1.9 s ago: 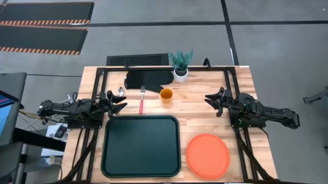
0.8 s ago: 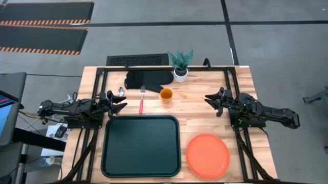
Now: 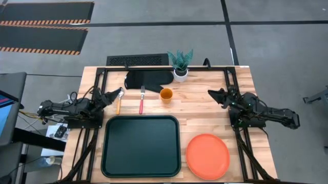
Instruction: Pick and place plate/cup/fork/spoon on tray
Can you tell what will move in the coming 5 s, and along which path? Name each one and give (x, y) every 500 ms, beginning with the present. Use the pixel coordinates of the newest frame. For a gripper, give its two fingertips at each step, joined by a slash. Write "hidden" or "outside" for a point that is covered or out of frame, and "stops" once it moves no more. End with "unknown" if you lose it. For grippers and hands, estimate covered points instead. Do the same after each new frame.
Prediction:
orange-handled spoon: (119, 101) (119, 101) (119, 101) (119, 101) (119, 101) (121, 99) (126, 97) (139, 103) (152, 128) (172, 139) (167, 148)
robot's left gripper: (121, 89)/(120, 90) (122, 78)/(125, 79) (120, 89)/(127, 90) (126, 96)/(134, 98) (117, 102)/(125, 103) (119, 103)/(120, 103) (125, 97)/(126, 97) (139, 106)/(139, 106) (152, 131)/(153, 131) (173, 141)/(174, 142) (169, 151)/(170, 151)
robot's right gripper: (209, 92)/(208, 90) (217, 79)/(217, 77) (197, 75)/(201, 72) (190, 80)/(195, 76) (190, 80)/(195, 76) (190, 80)/(195, 76) (190, 80)/(195, 76) (190, 80)/(195, 76) (188, 82)/(194, 77) (189, 79)/(195, 75) (189, 79)/(195, 75)

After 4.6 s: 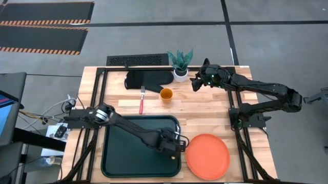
orange-handled spoon: (175, 142) (166, 150) (166, 147) (168, 150) stops
robot's left gripper: (175, 144)/(176, 144) (167, 151)/(168, 151) (166, 149)/(168, 149) (167, 152)/(169, 152) (167, 151)/(171, 151) (154, 129)/(158, 129) (130, 101)/(135, 102) (120, 95)/(124, 96) (123, 101)/(127, 101) (136, 97)/(139, 98) (139, 102)/(142, 103)
robot's right gripper: (189, 79)/(195, 75) (189, 79)/(195, 75) (189, 79)/(195, 75) (189, 79)/(195, 75) (189, 79)/(195, 75) (187, 82)/(192, 78) (164, 88)/(167, 82) (139, 106)/(144, 100) (161, 99)/(165, 91) (177, 85)/(184, 79) (180, 88)/(187, 82)

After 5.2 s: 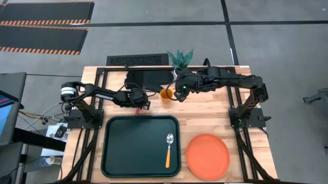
pink-handled fork: (140, 100) (142, 92) (142, 83) (145, 86) (146, 86) (146, 86) (146, 86) (152, 89) (158, 111) (155, 142) (154, 155)
robot's left gripper: (140, 103)/(141, 103) (143, 93)/(144, 93) (142, 84)/(142, 84) (145, 87)/(145, 87) (145, 87)/(145, 88) (145, 87)/(145, 88) (145, 87)/(145, 88) (143, 90)/(146, 93) (122, 78)/(124, 80) (122, 80)/(125, 82) (122, 82)/(125, 84)
robot's right gripper: (180, 88)/(187, 82) (176, 84)/(183, 77) (153, 73)/(158, 66) (145, 77)/(149, 70) (143, 72)/(147, 66) (145, 70)/(147, 68) (146, 69)/(146, 69) (150, 73)/(150, 73) (158, 94)/(158, 94) (154, 126)/(154, 126) (155, 138)/(155, 138)

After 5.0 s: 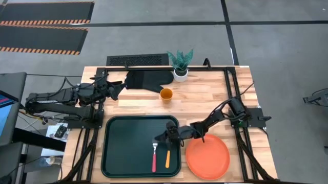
pink-handled fork: (154, 155) (160, 149) (163, 151) stops
small orange cup: (166, 96) (166, 96) (166, 96) (166, 96) (166, 96) (166, 96) (166, 96) hidden hidden (155, 97) (151, 102)
robot's left gripper: (122, 82)/(125, 84) (122, 82)/(125, 84) (120, 80)/(124, 81) (122, 80)/(125, 82) (122, 81)/(126, 82) (125, 91)/(129, 93) (127, 91)/(131, 93) (121, 87)/(124, 88) stops
robot's right gripper: (155, 138)/(155, 138) (161, 134)/(161, 134) (162, 135)/(162, 135) (162, 138)/(162, 136) (165, 139)/(166, 135) (172, 122)/(174, 116) (168, 98)/(169, 90) (163, 103)/(163, 95) (165, 96)/(165, 96) (161, 97)/(161, 97) (145, 114)/(145, 114)

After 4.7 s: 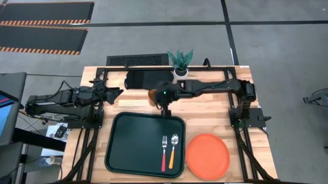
small orange cup: (155, 97) (148, 105) (141, 114) (137, 119) stops
robot's left gripper: (120, 88)/(123, 90) (119, 89)/(123, 91) (118, 90)/(122, 92) (118, 90)/(122, 92) (118, 91)/(122, 93) (117, 95)/(121, 97) (118, 99)/(122, 101) (123, 98)/(126, 100) (126, 97)/(128, 101) (128, 97)/(127, 100) (127, 92)/(127, 94)
robot's right gripper: (154, 103)/(154, 103) (141, 120)/(141, 120) (138, 122)/(138, 122) (138, 124)/(137, 121) (137, 124)/(136, 117) (170, 118)/(169, 110) (196, 129)/(197, 122) (198, 128)/(201, 122) (203, 123)/(208, 119) (207, 131)/(212, 126) (211, 130)/(215, 124)

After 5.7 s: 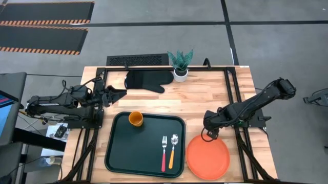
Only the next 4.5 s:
round coral plate: (208, 156) (208, 156) (207, 158) (207, 158) (207, 158) (206, 157) (205, 154) (195, 149) (176, 145) (165, 145)
robot's left gripper: (126, 91)/(126, 93) (127, 91)/(126, 93) (127, 91)/(126, 94) (127, 91)/(126, 93) (127, 92)/(127, 94) (127, 91)/(127, 94) (127, 91)/(127, 93) (127, 91)/(127, 94) (128, 98)/(127, 101) (128, 110)/(129, 115)
robot's right gripper: (210, 130)/(213, 123) (209, 133)/(212, 127) (209, 134)/(212, 127) (207, 134)/(209, 127) (209, 139)/(211, 132) (211, 136)/(211, 134) (214, 134)/(214, 134) (208, 131)/(208, 131) (189, 129)/(189, 129) (176, 125)/(176, 125)

